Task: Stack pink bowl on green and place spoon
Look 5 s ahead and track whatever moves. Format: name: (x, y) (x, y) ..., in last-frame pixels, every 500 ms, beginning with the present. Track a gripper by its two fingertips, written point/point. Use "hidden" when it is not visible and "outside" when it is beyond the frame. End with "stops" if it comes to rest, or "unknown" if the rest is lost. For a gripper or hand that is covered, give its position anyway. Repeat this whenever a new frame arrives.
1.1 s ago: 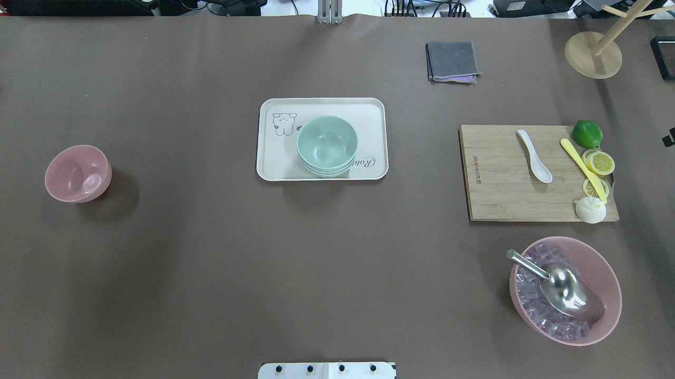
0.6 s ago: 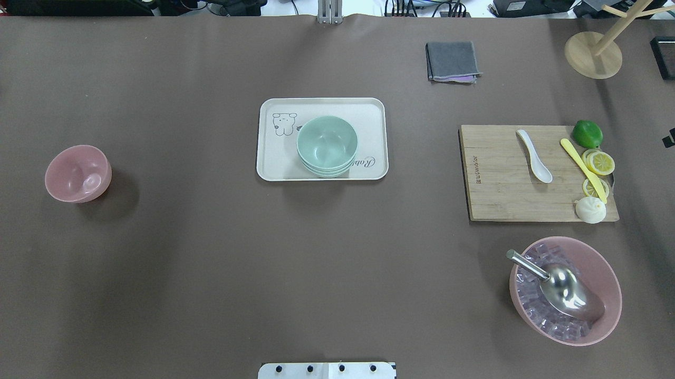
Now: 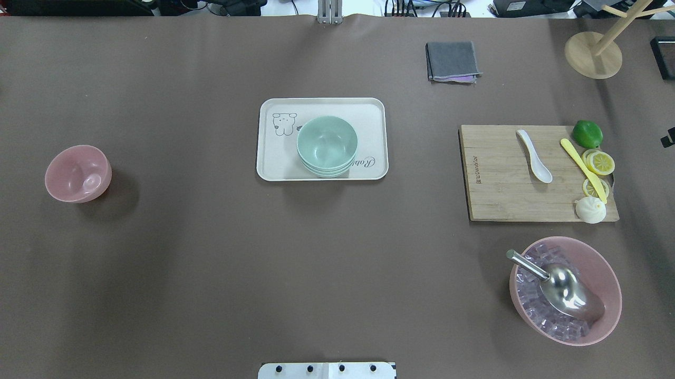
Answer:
small pink bowl: (78, 174) (78, 174) (78, 174) (78, 174) (78, 174) (78, 174) (86, 169) (122, 150) (183, 134) (247, 119) (288, 127)
white ceramic spoon: (536, 159) (536, 159) (536, 159) (536, 159) (536, 159) (536, 159) (536, 159) (536, 159) (535, 159) (534, 159) (527, 141)
robot's left gripper: outside outside outside outside/(30, 169) (19, 163)/(51, 169) (31, 164)/(55, 168) (52, 168)/(59, 169) (90, 154)/(91, 154) (156, 116)/(157, 116) (218, 121)/(219, 121) (259, 138)/(260, 138)
robot's right gripper: (666, 143)/outside (658, 141)/outside (630, 140)/(666, 136) (586, 133)/(622, 131) (553, 135)/(589, 134) (546, 137)/(581, 136) (542, 139)/(577, 138) (531, 144)/(566, 144) (522, 163)/(551, 161) (526, 164)/(540, 164) (529, 154)/(540, 153)

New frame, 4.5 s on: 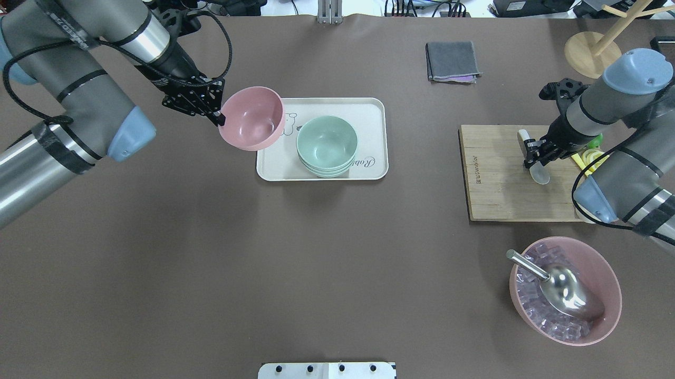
small pink bowl: (252, 118) (291, 127) (319, 134) (327, 136) stops
white ceramic spoon: (534, 159) (526, 140) (501, 124) (443, 115) (355, 118) (328, 122) (326, 129) stops
robot's left gripper: (222, 123)/(223, 122) (261, 139)/(263, 139) (294, 134)/(295, 133) (291, 130)/(296, 129) (205, 143)/(237, 138) (174, 141)/(206, 136) (168, 136)/(199, 131) (123, 126)/(154, 124) (39, 127)/(69, 133) outside outside
robot's right gripper: (527, 164)/(540, 163) (528, 152)/(540, 152) (495, 126)/(507, 127) (432, 117)/(444, 121) (347, 118)/(359, 124) (318, 114)/(333, 122) (382, 97)/(418, 117) (526, 83)/(561, 96) (582, 91)/(616, 97) (603, 89)/(637, 93) (644, 83)/outside

